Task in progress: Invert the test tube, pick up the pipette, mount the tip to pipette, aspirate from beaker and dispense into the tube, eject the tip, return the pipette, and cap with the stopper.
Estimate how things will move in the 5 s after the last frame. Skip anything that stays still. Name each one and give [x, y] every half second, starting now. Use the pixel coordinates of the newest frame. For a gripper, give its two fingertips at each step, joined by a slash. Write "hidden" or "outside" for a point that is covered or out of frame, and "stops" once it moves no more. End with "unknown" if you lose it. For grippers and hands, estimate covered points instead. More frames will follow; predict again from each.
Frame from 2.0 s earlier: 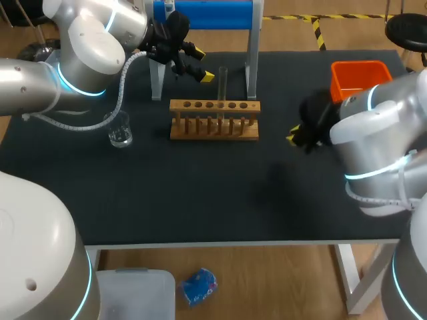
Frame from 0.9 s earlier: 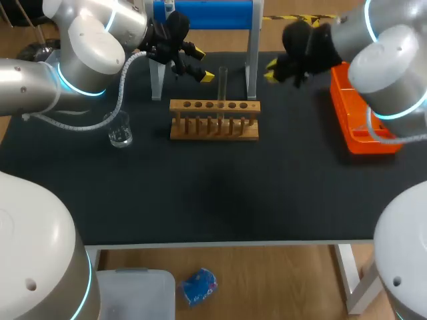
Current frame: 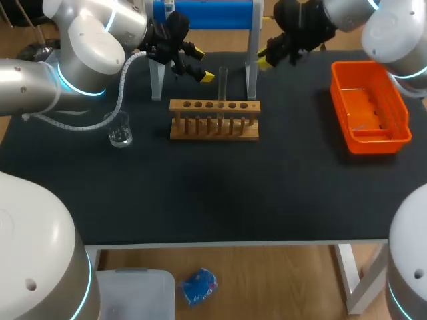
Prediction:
small white stopper: [259, 60] [234, 57] [228, 58] [222, 58] [216, 59] [217, 59] [218, 61] [219, 64] [219, 66] stops
robot's right gripper: [255, 65]/[256, 60] [230, 61]/[231, 56] [217, 58]/[217, 53] [213, 62]/[213, 57] [213, 63]/[214, 59] [214, 62]/[214, 57] [216, 66]/[216, 61] [216, 69]/[216, 65] [217, 72]/[217, 67] [217, 73]/[217, 68] [217, 76]/[219, 66]

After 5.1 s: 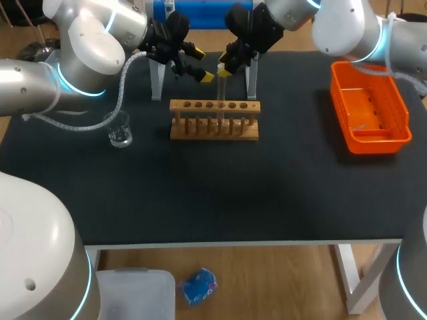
robot's right gripper: [218, 76]/[219, 65] [218, 65]/[219, 55] [217, 61]/[217, 61] [217, 61]/[217, 61] [215, 62]/[215, 61] [213, 64]/[213, 64] [213, 65]/[213, 65] [213, 64]/[213, 64] [214, 56]/[214, 56] [225, 51]/[225, 51] [242, 71]/[241, 54]

